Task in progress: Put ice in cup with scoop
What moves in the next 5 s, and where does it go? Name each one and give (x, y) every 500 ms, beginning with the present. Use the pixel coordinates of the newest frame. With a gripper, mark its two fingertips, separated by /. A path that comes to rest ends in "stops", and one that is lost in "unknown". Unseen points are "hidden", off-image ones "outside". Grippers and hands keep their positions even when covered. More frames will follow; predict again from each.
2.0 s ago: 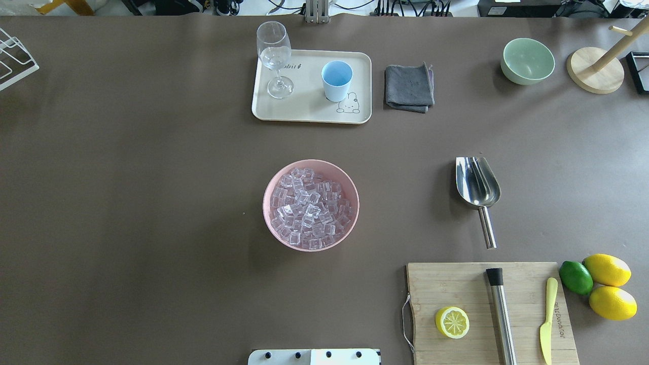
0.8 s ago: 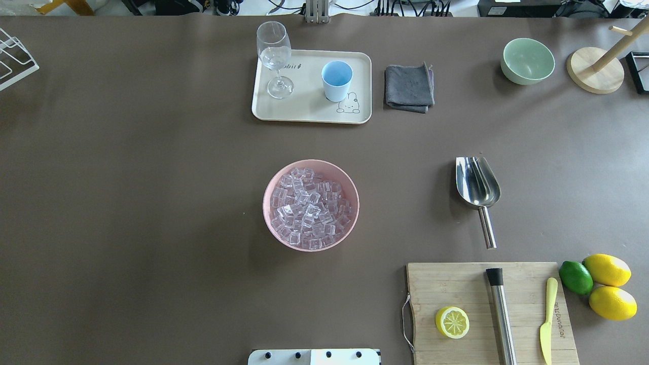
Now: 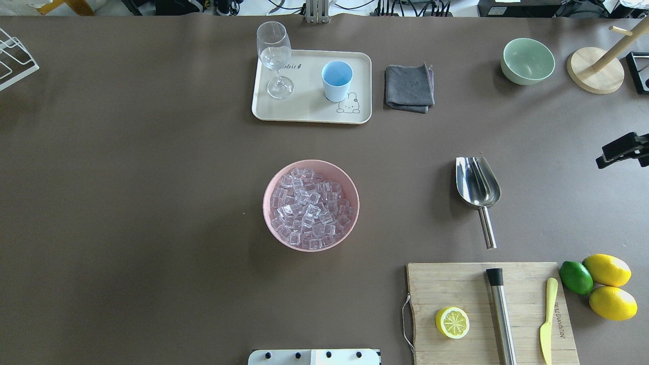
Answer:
metal scoop: (480, 194) (480, 194) (480, 194) (480, 194) (480, 194) (480, 194) (480, 193) (479, 188) (495, 150) (490, 136) (486, 121)
robot's left gripper: outside outside outside/(26, 159) (74, 152)/(97, 176) (139, 173)/(156, 206) (170, 191)/(182, 228) (190, 199)/(196, 241) (201, 197)/(202, 240) (214, 207)/(217, 250) (228, 230)/(231, 275) (231, 240)/(233, 283)
robot's right gripper: (597, 166)/(636, 164) (508, 194)/(547, 194) (468, 223)/(508, 222) (465, 236)/(504, 233) (466, 237)/(504, 236) (468, 239)/(502, 239) (477, 241)/(486, 241) (477, 237)/(486, 237) (505, 196)/(514, 194) (531, 169)/(540, 166) (527, 164)/(535, 158)

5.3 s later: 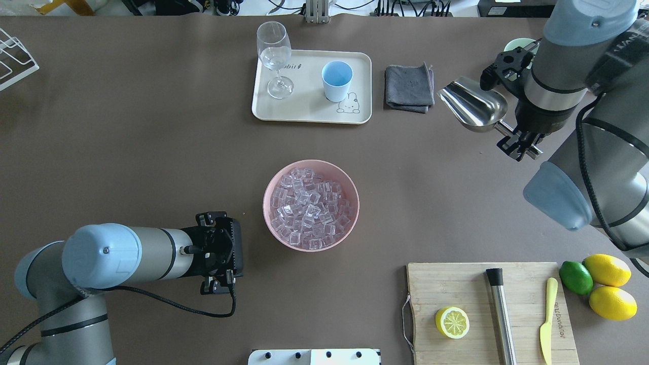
metal scoop: (484, 113) (442, 130) (409, 158) hidden hidden hidden hidden (357, 195) (348, 200) (339, 206) (341, 209)
robot's left gripper: (235, 231)/(238, 273) (237, 208)/(240, 247) (251, 207)/(253, 245) (253, 206)/(254, 244) (256, 206)/(257, 244) stops
robot's right gripper: (515, 158)/(523, 152) (488, 170)/(495, 162) (470, 186)/(476, 176) (421, 184)/(428, 174) (435, 205)/(440, 194) (439, 214)/(443, 202) (420, 218)/(424, 207) (411, 227)/(415, 216) (400, 233)/(404, 222) (390, 237)/(394, 227) (388, 237)/(391, 227)

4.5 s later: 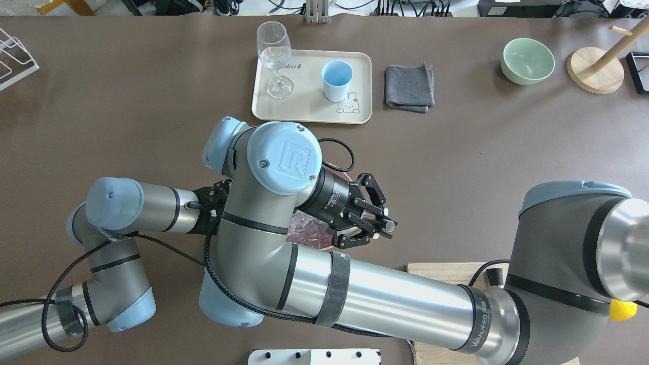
robot's right gripper: (390, 237)/(394, 227) (388, 237)/(391, 227) (403, 238)/(406, 229) (403, 238)/(406, 228) (400, 237)/(403, 228) (395, 237)/(398, 228) (394, 237)/(396, 228) (395, 237)/(398, 228) (394, 237)/(397, 228) (390, 241)/(393, 232) (387, 242)/(390, 234)

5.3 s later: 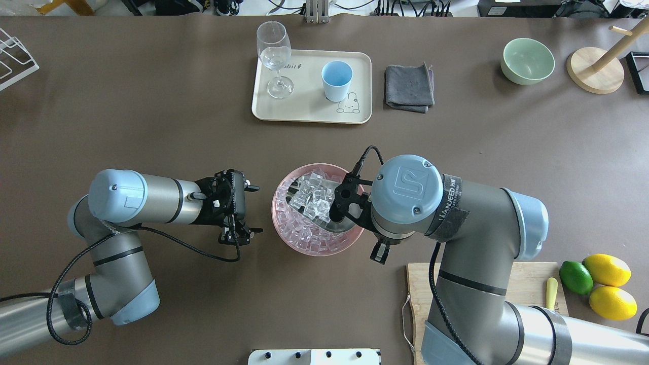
metal scoop: (330, 206) (328, 201) (333, 187) (362, 145) (388, 117) (396, 96) (376, 57) (360, 32) (365, 44) hidden hidden
clear ice cubes: (317, 199) (320, 197) (326, 181) (355, 138) (381, 109) (391, 88) (369, 50) (353, 26) (358, 38) hidden hidden
robot's left gripper: (257, 192)/(259, 230) (256, 191)/(259, 229) (246, 185)/(247, 223) (228, 174)/(231, 212) (212, 169)/(217, 208) (168, 158)/(178, 197) (97, 141)/(113, 179) (11, 134)/(37, 169) outside outside outside
robot's right gripper: (385, 242)/(388, 233) (381, 240)/(385, 231) (377, 234)/(382, 226) (393, 201)/(400, 194) (408, 183)/(416, 179) (411, 158)/(419, 155) (390, 112)/(399, 109) (380, 86)/(389, 83) (390, 100)/(399, 96) (384, 123)/(392, 120) (386, 133)/(394, 129)

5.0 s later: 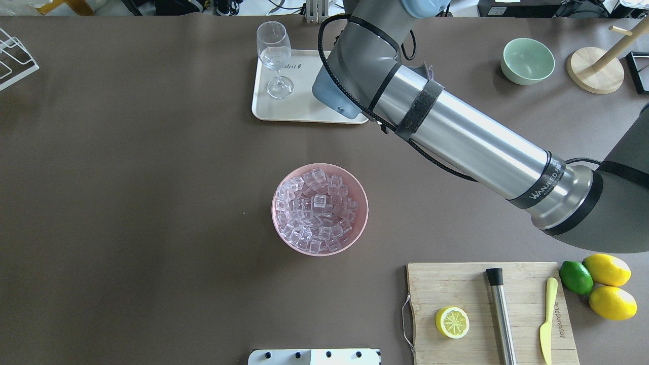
robot's right gripper: (386, 134)/(394, 130) (388, 132)/(396, 127) (389, 128)/(398, 123) (395, 115)/(404, 111) (387, 112)/(395, 107) (395, 117)/(403, 112) (396, 121)/(404, 116) (392, 120)/(400, 115) (400, 120)/(408, 115) (405, 120)/(412, 114) (402, 111)/(409, 104)

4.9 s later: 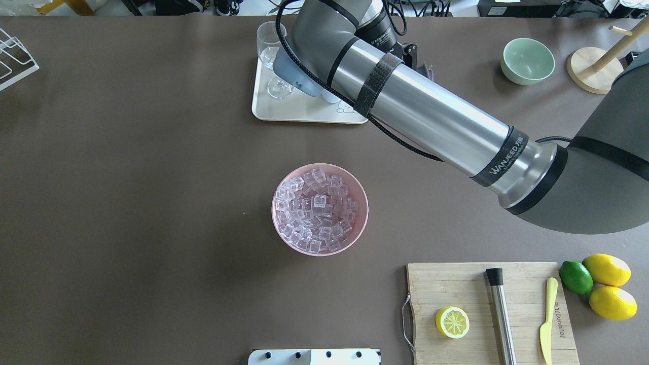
metal scoop: hidden hidden hidden (365, 69) (365, 69) (365, 70) hidden hidden (430, 89) (470, 111) (488, 139)
clear ice cubes: hidden hidden hidden (345, 63) (344, 63) (344, 64) hidden hidden (332, 76) stops
robot's right gripper: (401, 112)/(408, 106) (409, 103)/(415, 96) (417, 90)/(424, 82) (415, 90)/(421, 82) (414, 93)/(420, 84) (414, 93)/(420, 85) (414, 94)/(419, 85) (419, 105)/(426, 97) (451, 126)/(459, 120) (488, 166)/(498, 164) (485, 192)/(494, 192)

